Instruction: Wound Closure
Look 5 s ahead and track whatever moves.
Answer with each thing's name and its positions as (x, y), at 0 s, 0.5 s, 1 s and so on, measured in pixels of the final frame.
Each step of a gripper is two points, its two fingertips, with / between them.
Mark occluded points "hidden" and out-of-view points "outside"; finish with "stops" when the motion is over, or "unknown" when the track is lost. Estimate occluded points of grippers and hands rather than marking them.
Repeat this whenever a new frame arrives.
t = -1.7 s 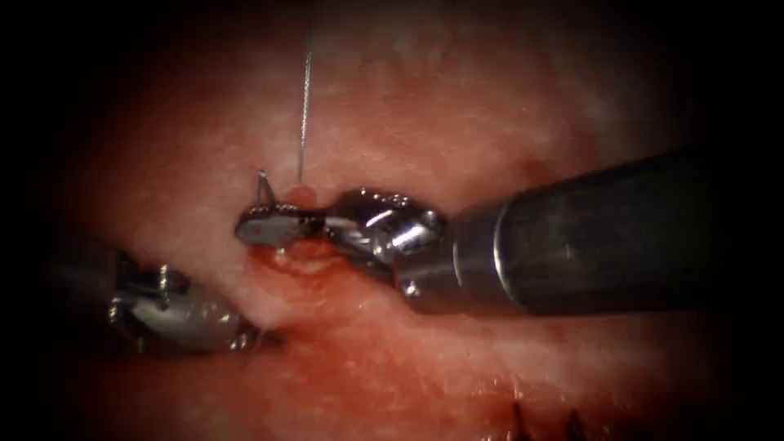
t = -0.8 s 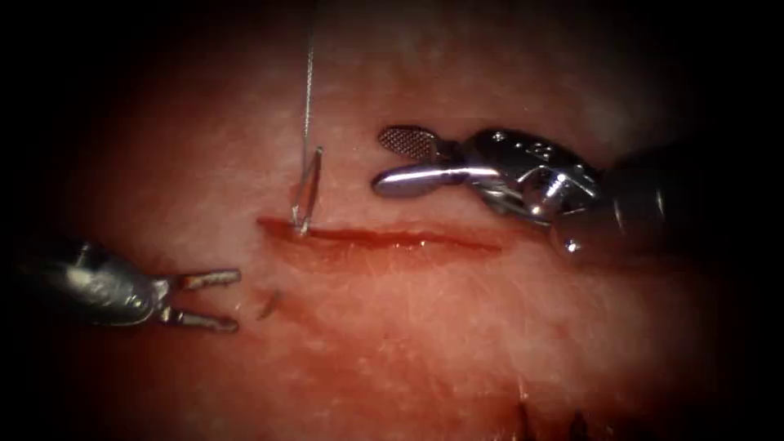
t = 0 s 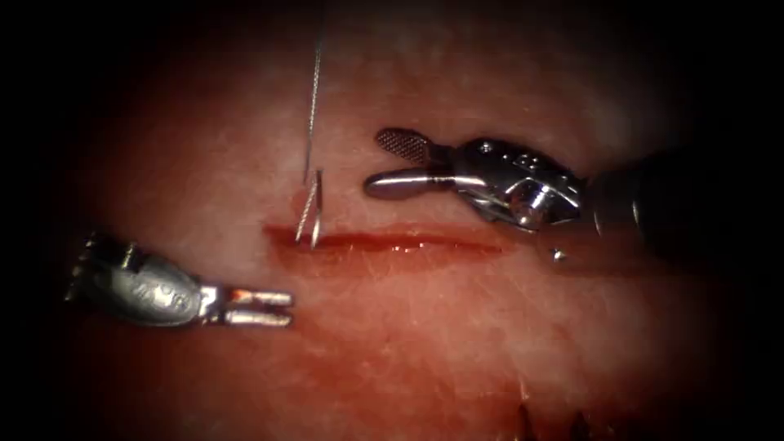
curved suture needle: (307, 254) (269, 333) (235, 400) (214, 387) (200, 388) (184, 356) (163, 289) (129, 206) (96, 133) (102, 136) (120, 144)
braided suture thread: (310, 132) (308, 151) (306, 167) (305, 167) (304, 169) (295, 184) (282, 204) (280, 188) (282, 158) (272, 165) (259, 192)
left gripper: (293, 299)/(292, 321) (255, 372)/(249, 388) (212, 433)/(203, 439) (188, 422)/(179, 432) (186, 421)/(178, 434) (153, 392)/(146, 402) (99, 331)/(93, 340) outside outside outside outside
right gripper: (375, 137)/(364, 186) (371, 141)/(359, 192) (355, 164)/(344, 221) (301, 246)/(296, 315) (276, 261)/(270, 328) (260, 291)/(253, 339) (238, 357)/(234, 380) (256, 336)/(247, 377) (283, 274)/(269, 340) (248, 293)/(247, 304) (234, 363)/(232, 375)

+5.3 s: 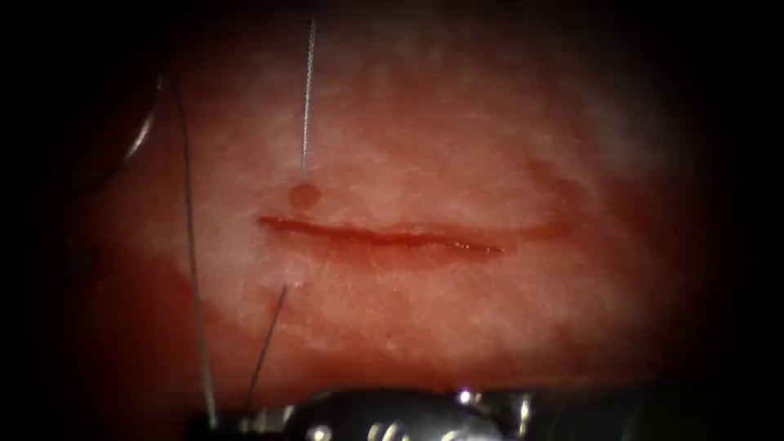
curved suture needle: (126, 151) hidden hidden (88, 125) hidden hidden hidden hidden hidden hidden hidden
braided suture thread: (244, 233) (287, 153) (292, 148) (296, 153) (280, 163) (275, 169) (314, 157) (286, 204) (314, 194) (340, 168) (357, 170)
right gripper: (192, 420)/(191, 432) (287, 284)/(272, 371) (293, 244)/(273, 315) (268, 300)/(267, 311) (287, 285)/(277, 336) (296, 277)/(281, 347) (266, 298)/(265, 307) (245, 391)/(240, 420) (275, 312)/(257, 394) (274, 309)/(268, 340) (266, 319)/(262, 354)

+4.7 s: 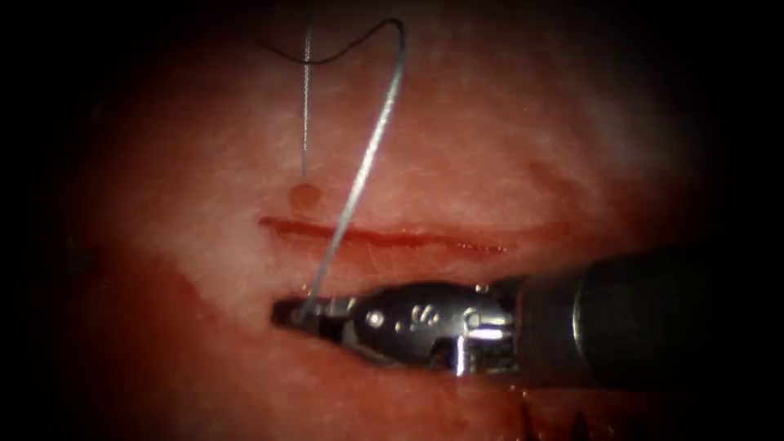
braided suture thread: (350, 157) (361, 179) (371, 202) (384, 201) (411, 180) (427, 220) (468, 239) (469, 235) (469, 235) (472, 246) (472, 251)
right gripper: (273, 307)/(272, 318) (262, 326)/(255, 378) (250, 345)/(239, 437) (282, 267)/(268, 332) (266, 292)/(265, 303) outside (277, 340)/(265, 403) (286, 278)/(277, 328) (271, 319)/(269, 330) outside (321, 287)/(304, 371)

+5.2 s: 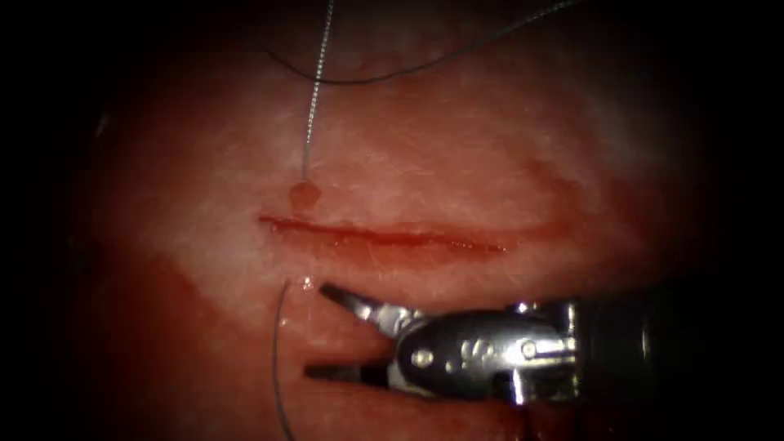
braided suture thread: (472, 251) (466, 243) (478, 245) (478, 263) (476, 258) (472, 247) (477, 263) (480, 271) (479, 277) (477, 297) (475, 307)
right gripper: (321, 287)/(304, 371) (262, 289)/(262, 299) (268, 361)/(268, 374) outside outside (271, 293)/(271, 303) (281, 365)/(275, 389) (280, 345)/(268, 395) (267, 303)/(258, 351) (260, 400)/(260, 409) (287, 337)/(277, 401)

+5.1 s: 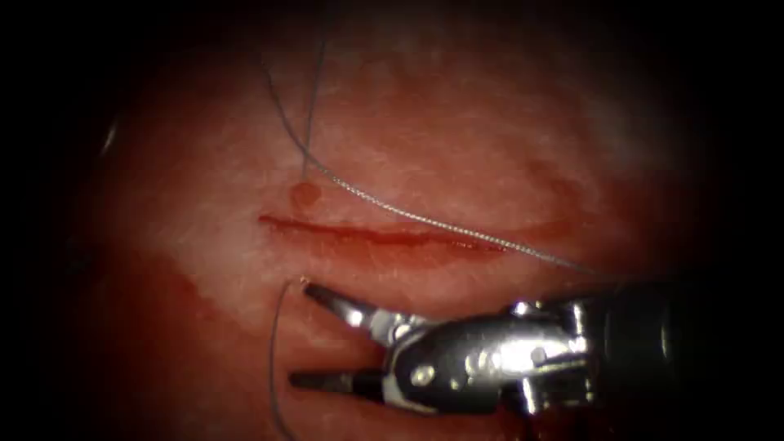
curved suture needle: (97, 149) (97, 149) (97, 149) (97, 149) (98, 146) (162, 55) (230, 64) (223, 110) stops
braided suture thread: (475, 306) (469, 272) (473, 304) (472, 306) (475, 300) (511, 288) (511, 284) (500, 269) (499, 243) (499, 216) (500, 217)
left gripper: outside outside outside outside outside (126, 76)/(131, 89) (195, 67)/(198, 85) (178, 130)/(176, 140) (193, 203)/(209, 290) (208, 277)/(243, 439) (274, 337)/(282, 439)
right gripper: (304, 288)/(289, 381) (256, 303)/(255, 312) (246, 439)/(246, 439) (250, 408)/(243, 439) (309, 292)/(296, 377) (318, 287)/(304, 371) (294, 287)/(279, 369) (249, 281)/(235, 363) (253, 273)/(239, 352) (257, 265)/(243, 342) (246, 309)/(246, 320)

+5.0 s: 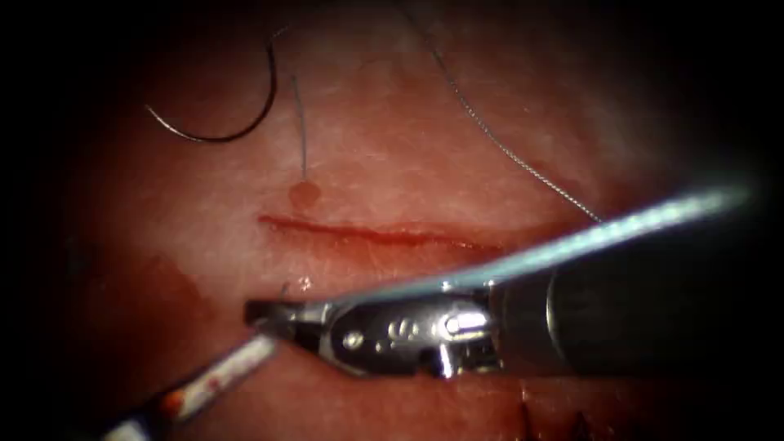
braided suture thread: (500, 217) (500, 218) (463, 181) (427, 151) (393, 155) (387, 160) (424, 168) (436, 171) (439, 164) (440, 157) (435, 154)
left gripper: (274, 337)/(282, 439) (212, 282)/(227, 439) (211, 250)/(220, 336) (212, 223)/(216, 249) (223, 214)/(227, 236) (236, 220)/(240, 239) (255, 248)/(257, 269) (259, 263)/(261, 285) (245, 241)/(261, 293) (173, 111)/(247, 303) (294, 87)/(356, 223)
right gripper: (246, 309)/(246, 320) (243, 310)/(243, 321) (250, 311)/(249, 322) (263, 309)/(259, 330) (299, 301)/(283, 369) (298, 294)/(274, 391) (241, 291)/(217, 388) (231, 320)/(225, 362) (261, 303)/(259, 316) (287, 284)/(285, 295) (278, 288)/(276, 299)

